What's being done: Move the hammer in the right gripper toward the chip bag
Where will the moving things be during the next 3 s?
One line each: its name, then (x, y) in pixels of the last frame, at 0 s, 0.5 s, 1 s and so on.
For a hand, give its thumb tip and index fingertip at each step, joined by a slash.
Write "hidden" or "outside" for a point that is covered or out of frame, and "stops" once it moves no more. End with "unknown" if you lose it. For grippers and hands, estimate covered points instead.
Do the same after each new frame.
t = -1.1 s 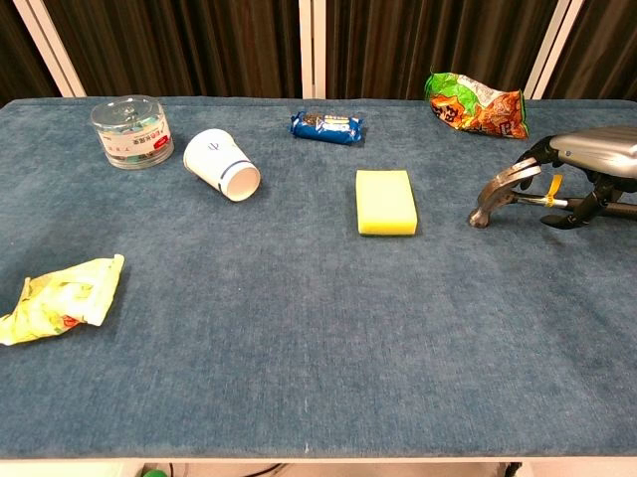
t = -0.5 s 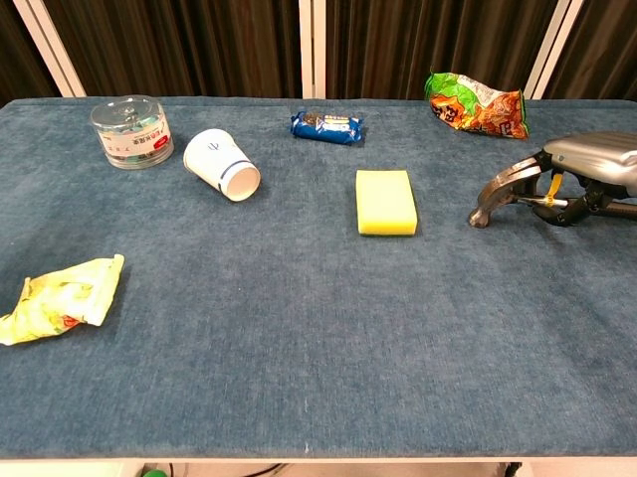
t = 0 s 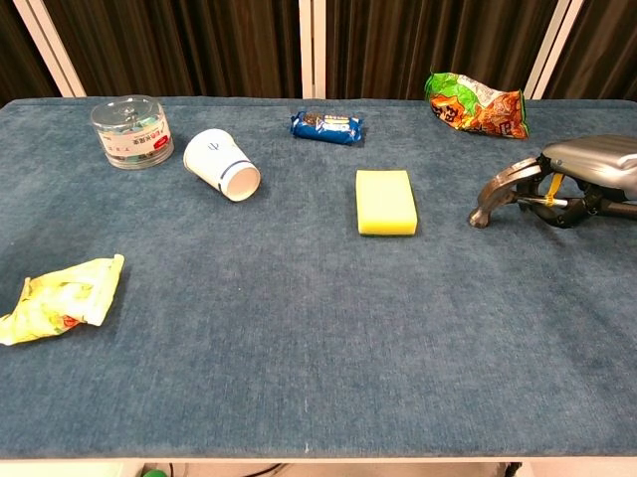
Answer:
metal claw hammer: (545, 198) (544, 182) (533, 153) (489, 136) (444, 134) (433, 144) (460, 132)
five-fingered robot hand: (532, 207)/(524, 208) (539, 189)/(529, 196) (536, 158)/(523, 166) (493, 141)/(480, 150) (446, 140)/(433, 148) (434, 149)/(422, 157) (463, 139)/(451, 146)

